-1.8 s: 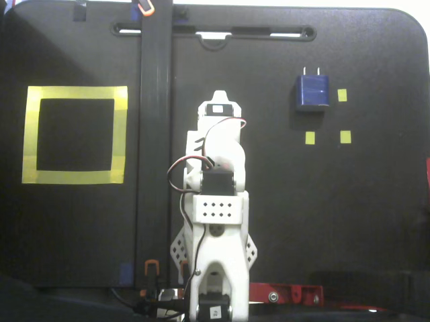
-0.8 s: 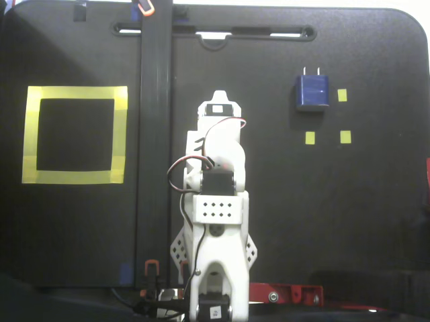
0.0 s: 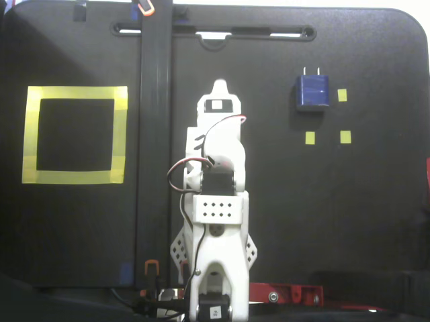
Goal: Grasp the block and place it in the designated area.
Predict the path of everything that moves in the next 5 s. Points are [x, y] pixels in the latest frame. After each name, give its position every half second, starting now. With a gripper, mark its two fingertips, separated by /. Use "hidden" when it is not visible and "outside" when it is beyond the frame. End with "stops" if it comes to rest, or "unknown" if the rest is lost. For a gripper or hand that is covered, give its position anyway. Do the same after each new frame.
gripper: [220, 80]/[220, 80] [223, 36]/[223, 36] [224, 20]/[224, 20] [236, 24]/[236, 24] [304, 45]/[304, 45] [330, 59]/[330, 59] [330, 50]/[330, 50] [347, 21]/[347, 21] [337, 42]/[337, 42] [329, 59]/[329, 59] [326, 69]/[326, 69]

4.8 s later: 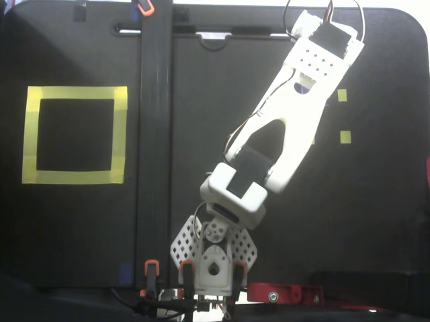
gripper: [326, 64]/[326, 64] [328, 72]/[328, 72] [332, 63]/[332, 63] [325, 68]/[325, 68] [328, 71]/[295, 71] [334, 72]/[289, 75] [338, 78]/[294, 80] [339, 88]/[295, 89] [332, 91]/[289, 93] [332, 91]/[295, 93] [331, 92]/[301, 94]

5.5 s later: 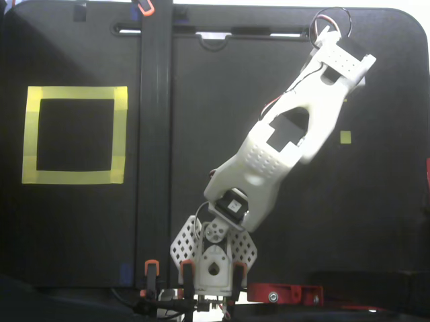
blue wall charger block: hidden hidden hidden hidden [212, 59] [144, 74] [107, 101] [77, 122] [77, 122] [81, 130] [81, 132]
gripper: [331, 93]/[300, 95] [332, 80]/[299, 81] [329, 79]/[295, 79] [303, 69]/[270, 68] [228, 59]/[194, 57] [160, 77]/[127, 76] [111, 107]/[77, 109] [95, 117]/[60, 119] [96, 116]/[62, 118] [99, 127]/[67, 130] [99, 132]/[68, 135]

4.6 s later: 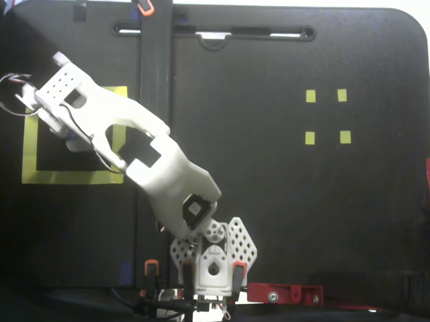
gripper: [100, 130]/[69, 133] [99, 132]/[68, 135] [101, 133]/[57, 137] [101, 132]/[47, 139] [97, 121]/[37, 127] [102, 122]/[39, 128] [103, 123]/[69, 127] [101, 122]/[101, 122] [93, 118]/[93, 118] [100, 112]/[100, 112] [132, 86]/[132, 86]

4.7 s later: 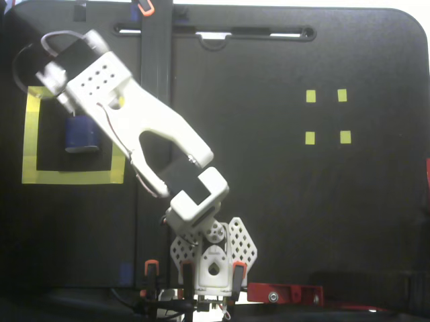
gripper: [104, 106]/[104, 106] [163, 73]/[163, 73] [229, 62]/[229, 62] [235, 40]/[235, 40] [237, 18]/[237, 18] [226, 37]/[226, 37] [223, 64]/[223, 64] [222, 86]/[222, 86] [220, 92]/[220, 92] stops

